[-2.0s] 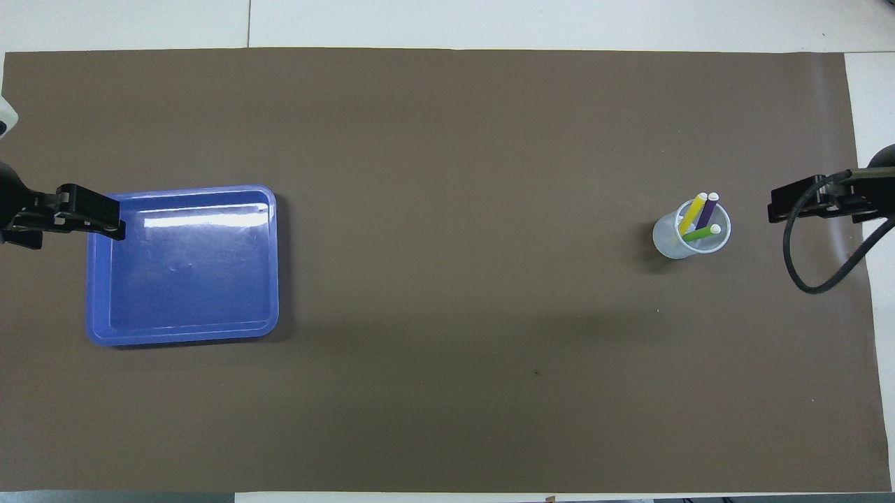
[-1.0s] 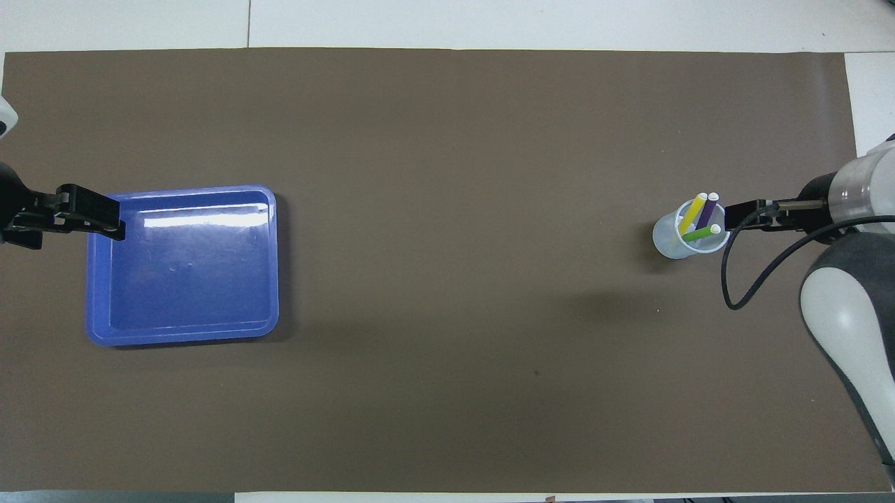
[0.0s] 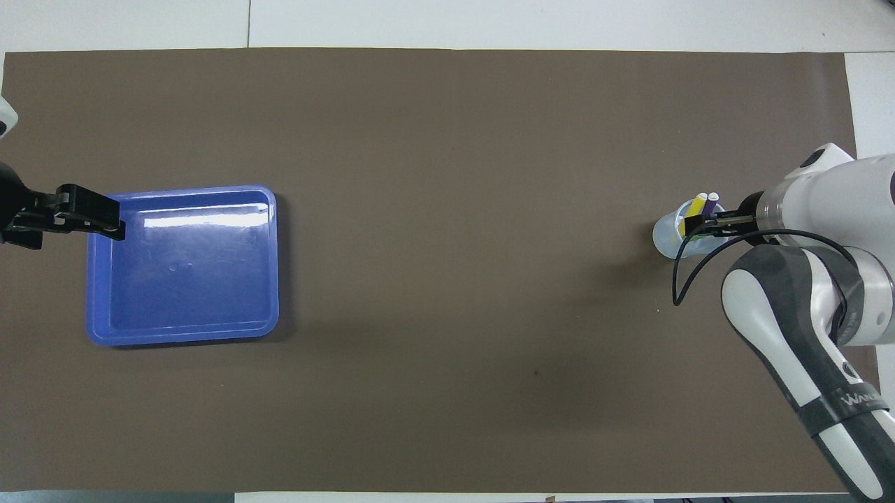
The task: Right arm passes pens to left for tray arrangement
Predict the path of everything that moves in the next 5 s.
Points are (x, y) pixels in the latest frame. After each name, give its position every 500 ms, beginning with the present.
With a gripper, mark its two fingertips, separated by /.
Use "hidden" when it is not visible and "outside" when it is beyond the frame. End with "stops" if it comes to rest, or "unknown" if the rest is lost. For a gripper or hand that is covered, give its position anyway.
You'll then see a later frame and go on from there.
green pen: (696, 235) (698, 234) (708, 231) (730, 218) (599, 211) (452, 188) (356, 186) (295, 219) (275, 238) stops
robot's left gripper: (116, 229)/(38, 238) (116, 229)/(38, 238) (116, 234)/(38, 243) (100, 238)/(20, 248) (118, 236)/(45, 261) (153, 176)/(120, 246) (185, 157)/(180, 240) (226, 142)/(235, 227) (275, 178)/(277, 257) (264, 179)/(268, 254) (272, 203)/(273, 239)
robot's right gripper: (738, 226)/(690, 228) (717, 230)/(699, 230) (737, 223)/(726, 223) (769, 212)/(757, 211) (622, 216)/(613, 210) (480, 195)/(474, 182) (385, 180)/(382, 164) (317, 229)/(313, 213) (301, 243)/(297, 228) stops

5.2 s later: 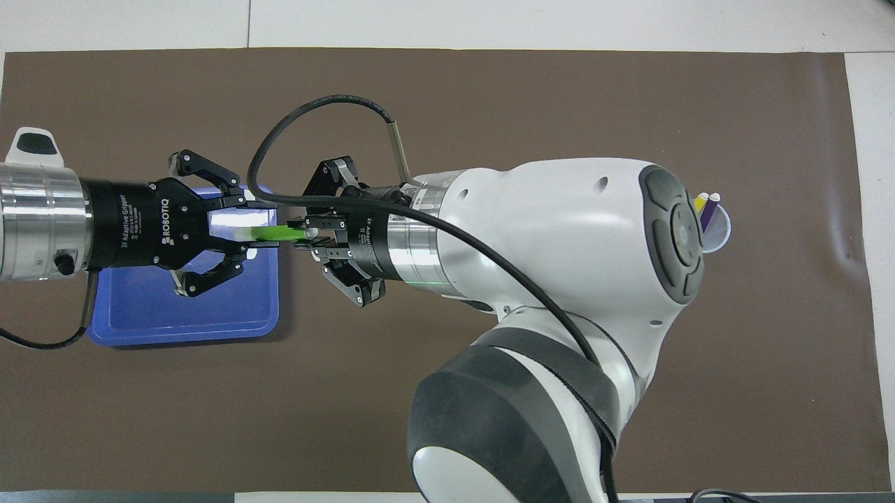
green pen: (275, 233) (275, 228) (271, 227) (247, 217) (204, 238) (180, 275) (184, 275) (208, 263) (213, 262) (210, 264) (198, 263)
robot's left gripper: (269, 203)/(271, 238) (259, 215)/(260, 232) (255, 217)/(256, 231) (230, 207)/(231, 222) (181, 219)/(180, 232) (169, 250)/(163, 257) (187, 247)/(178, 249) (217, 237)/(208, 238) (222, 238)/(213, 238) (227, 242)/(211, 243) (237, 238)/(191, 242)
robot's right gripper: (301, 239)/(296, 223) (302, 233)/(298, 217) (300, 233)/(296, 217) (338, 257)/(313, 188) (496, 245)/(449, 194) (644, 224)/(587, 205) (730, 204)/(671, 206) (752, 185)/(709, 220) (749, 175)/(731, 226) (724, 166)/(718, 217) (718, 171)/(714, 221)

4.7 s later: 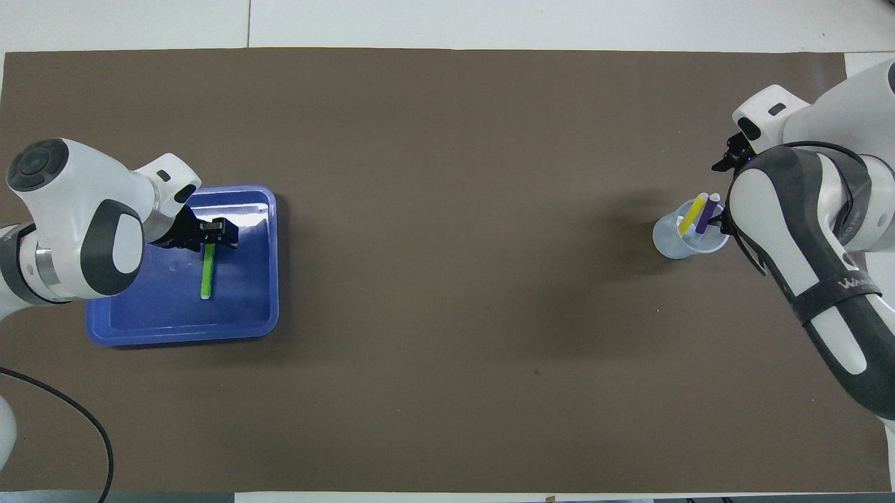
green pen: (208, 264) (193, 263) stops
purple pen: (705, 218) (705, 218) (705, 218) (705, 218) (705, 218) (705, 218) (706, 220) (704, 225) (666, 223) (549, 199) (419, 176)
robot's left gripper: (233, 240)/(200, 243) (237, 238)/(190, 242) (231, 231)/(184, 236) (216, 218)/(166, 228) (205, 201)/(154, 226) (201, 202)/(150, 231) (201, 202)/(150, 231) (205, 201)/(156, 230) (205, 193)/(160, 231) (195, 175)/(162, 231) (172, 160)/(160, 237)
robot's right gripper: (717, 170)/(712, 220) (721, 175)/(718, 223) (721, 182)/(719, 219) (716, 182)/(715, 219) (713, 184)/(711, 217) (711, 191)/(710, 211) (713, 194)/(712, 205) (731, 205)/(728, 216) (698, 205)/(689, 215) (581, 176)/(571, 174) (460, 170)/(452, 160)

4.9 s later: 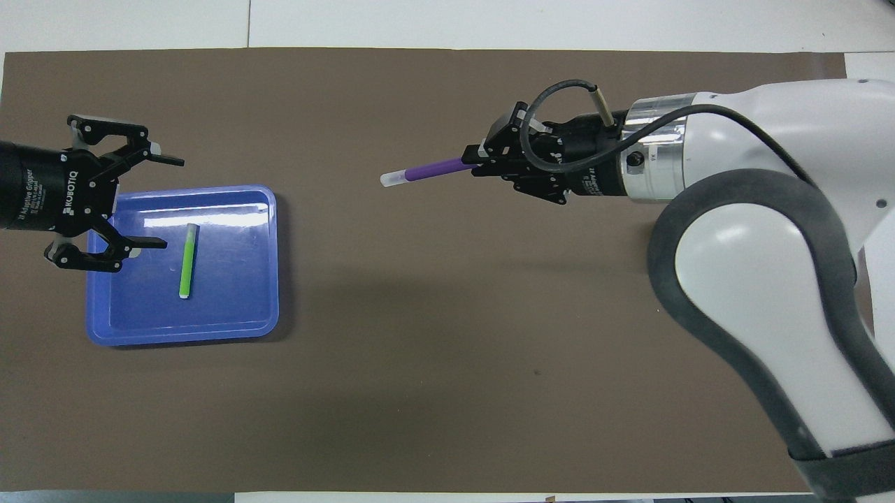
purple pen: (431, 170) (335, 212) (295, 241) (289, 244) (289, 243) (289, 243) (289, 239) (280, 231) (231, 225) (178, 244) (177, 263)
robot's left gripper: (174, 161)/(160, 236) (170, 144)/(176, 229) (254, 173)/(262, 255) (264, 206)/(277, 284) (266, 206)/(280, 275) (274, 222)/(281, 254) (277, 231)/(280, 245) (269, 226)/(273, 240) (218, 208)/(220, 222) (165, 224)/(162, 236) (177, 248)/(169, 254)
robot's right gripper: (473, 166)/(466, 156) (381, 209)/(372, 197) (337, 241)/(328, 229) (332, 244)/(323, 232) (332, 243)/(323, 231) (332, 243)/(323, 231) (332, 239)/(324, 227) (357, 246)/(328, 213) (452, 231)/(401, 186) (587, 213)/(531, 185) (711, 196)/(651, 184)

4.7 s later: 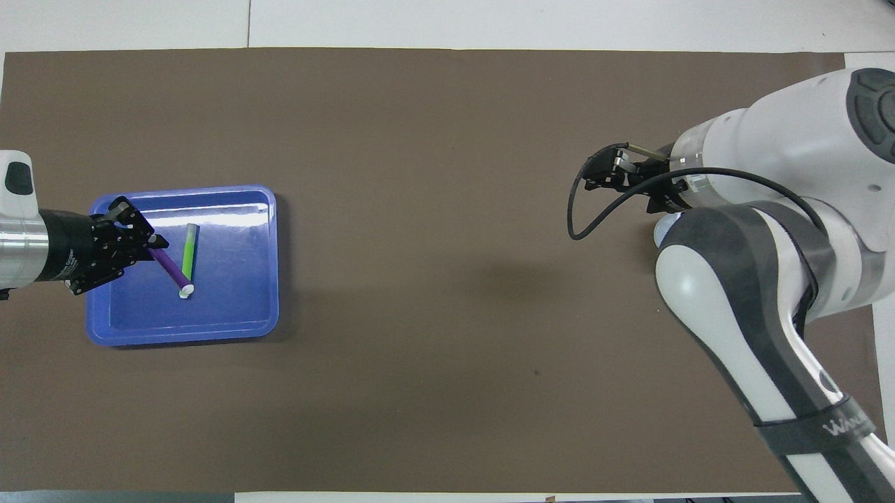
purple pen: (165, 263) (187, 264) (209, 265) (223, 265) stops
yellow pen: hidden hidden (694, 221) (694, 221) (694, 221) (694, 221) (702, 221) (714, 217) (639, 208) (489, 191) (375, 181)
robot's left gripper: (160, 240)/(154, 249) (194, 249)/(186, 252) (220, 247)/(212, 249) (229, 247)/(221, 248) (239, 244)/(202, 252) (240, 243)/(196, 252) (224, 234)/(178, 244) (192, 217)/(141, 240) (184, 221)/(133, 263) (193, 209)/(161, 273) (201, 178)/(202, 257)
robot's right gripper: (649, 204)/(593, 183) (737, 196)/(677, 187) (734, 198)/(681, 191) (734, 200)/(692, 197) (727, 198)/(695, 196) (723, 201)/(694, 198) (715, 195)/(705, 194) (756, 189)/(744, 189) (679, 184)/(668, 179) (533, 171)/(526, 160) (412, 172)/(408, 158)

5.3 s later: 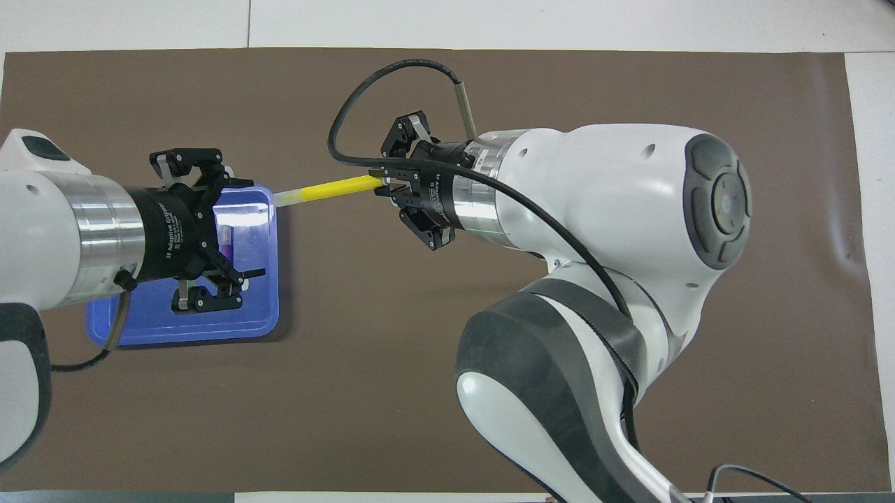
yellow pen: (330, 189) (318, 200) (306, 213) (299, 221) (298, 221) (298, 220) (295, 216) (279, 208) (212, 209) (129, 228) (112, 263)
robot's left gripper: (243, 185)/(255, 265) (245, 188)/(271, 270) (269, 182)/(298, 257) (276, 181)/(302, 251) (274, 182)/(298, 245) (286, 204)/(294, 225) (289, 209)/(294, 224) (277, 204)/(283, 218) (189, 184)/(193, 198) (126, 216)/(124, 228) (106, 247)/(99, 255)
robot's right gripper: (380, 185)/(376, 171) (367, 196)/(363, 182) (349, 211)/(344, 197) (345, 215)/(340, 201) (345, 215)/(340, 201) (345, 213)/(340, 200) (345, 212)/(340, 198) (414, 218)/(384, 160) (605, 190)/(551, 148) (730, 182)/(669, 163) (791, 189)/(722, 177)

